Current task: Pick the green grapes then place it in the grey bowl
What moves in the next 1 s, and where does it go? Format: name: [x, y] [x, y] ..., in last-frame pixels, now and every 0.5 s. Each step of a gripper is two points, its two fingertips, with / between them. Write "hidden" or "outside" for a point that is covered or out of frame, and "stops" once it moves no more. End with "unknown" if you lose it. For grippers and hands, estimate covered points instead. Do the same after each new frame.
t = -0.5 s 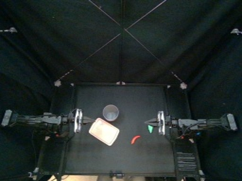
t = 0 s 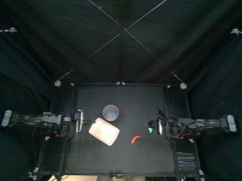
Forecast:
right gripper: [144, 126]/[144, 124] [150, 130]/[148, 125] [149, 126]/[148, 118]

